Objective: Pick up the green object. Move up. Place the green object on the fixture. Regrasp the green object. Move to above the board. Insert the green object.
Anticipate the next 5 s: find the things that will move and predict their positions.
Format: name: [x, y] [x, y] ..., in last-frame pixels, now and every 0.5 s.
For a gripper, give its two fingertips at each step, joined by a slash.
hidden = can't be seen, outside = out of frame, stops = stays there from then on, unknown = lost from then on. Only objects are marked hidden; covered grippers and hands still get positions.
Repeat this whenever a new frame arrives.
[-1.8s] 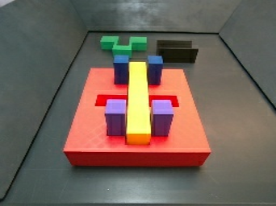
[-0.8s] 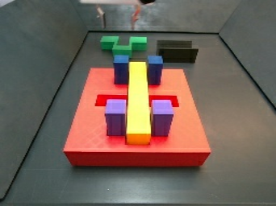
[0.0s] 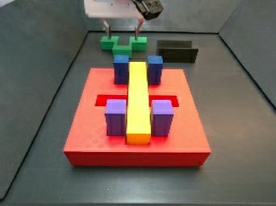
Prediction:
green bridge-shaped block: [123, 46] [123, 46] [123, 46] [122, 46] [122, 45] [122, 45] [124, 41] [126, 33] [131, 25] [141, 18] [152, 10]
gripper: [135, 38]/[110, 38] [135, 44]/[110, 44] [133, 48]/[109, 47] [126, 51]/[116, 51] [127, 51]/[116, 50] [128, 50]/[117, 49] [128, 45]/[117, 45] [127, 35]/[115, 35] [138, 26]/[127, 27] [151, 15]/[139, 16] [159, 15]/[147, 15]

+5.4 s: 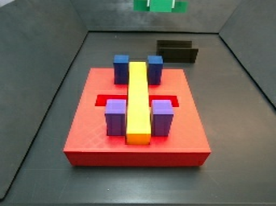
green bridge-shaped block: [160, 4] [165, 13] [169, 22] [174, 29] [182, 28] [183, 31] [181, 39] [178, 42] stops
gripper: [167, 7]/[154, 6] [173, 8]/[159, 8] [177, 18]/[164, 18] [183, 27]/[170, 25] [192, 26]/[179, 25] [191, 30]/[178, 31] [189, 38]/[176, 38] [186, 41]/[174, 42] [197, 31]/[168, 32] [206, 20]/[174, 22] [211, 19]/[178, 20]

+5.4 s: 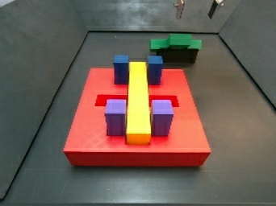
green bridge-shaped block: [177, 43] [177, 43] [177, 43] [177, 43] [177, 43] [177, 43] [177, 43] [176, 42] [175, 41] [174, 40] [174, 36]
gripper: [210, 16]/[179, 16] [211, 12]/[181, 13] [214, 17]/[182, 15] [206, 33]/[176, 30] [194, 40]/[166, 36] [192, 43]/[165, 39] [192, 41]/[166, 38] [191, 42]/[165, 39] [185, 40]/[173, 39] [183, 42]/[171, 40] [182, 42]/[170, 40]

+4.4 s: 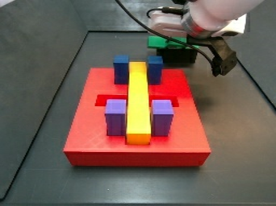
green bridge-shaped block: [174, 40] [173, 39] [177, 22] hidden hidden hidden [133, 0] [131, 5] [146, 19] [151, 35] [153, 59]
gripper: [183, 41]/[171, 40] [182, 42]/[170, 40] [187, 25]/[174, 23] outside outside outside outside outside outside [164, 10]/[139, 10] [165, 39]/[142, 40]

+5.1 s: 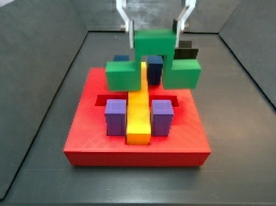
green bridge-shaped block: [154, 64] [149, 61] [140, 66] [141, 67] [142, 67] [143, 67] [137, 73] [136, 79] [137, 85] [138, 92] [138, 96]
gripper: [165, 44]/[142, 45] [160, 42]/[137, 42] [151, 48]/[128, 49] [151, 49]/[129, 50] [155, 49]/[132, 50] [156, 49]/[133, 50] [144, 59]/[123, 59] [148, 64]/[127, 64] [148, 67]/[127, 67] [149, 75]/[129, 75] [149, 87]/[129, 87]

